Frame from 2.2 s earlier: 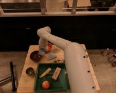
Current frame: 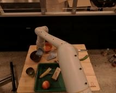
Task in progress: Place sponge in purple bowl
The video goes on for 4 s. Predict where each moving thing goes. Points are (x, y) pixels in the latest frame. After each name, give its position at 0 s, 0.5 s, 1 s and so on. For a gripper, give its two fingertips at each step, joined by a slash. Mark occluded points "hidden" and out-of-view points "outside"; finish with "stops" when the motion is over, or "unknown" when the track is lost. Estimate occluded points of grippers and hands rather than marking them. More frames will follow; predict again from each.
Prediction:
blue-gray sponge: (40, 52) (40, 52) (39, 52) (37, 53) (36, 53) (35, 54) (34, 54) (35, 56) (36, 57)
robot's right gripper: (41, 51)/(37, 50) (42, 51)/(36, 50) (41, 51)/(37, 50) (38, 51)/(37, 51) (37, 52)/(36, 52) (36, 53)/(33, 53) (38, 53)/(29, 52) (40, 53)/(28, 52) (40, 51)/(28, 50)

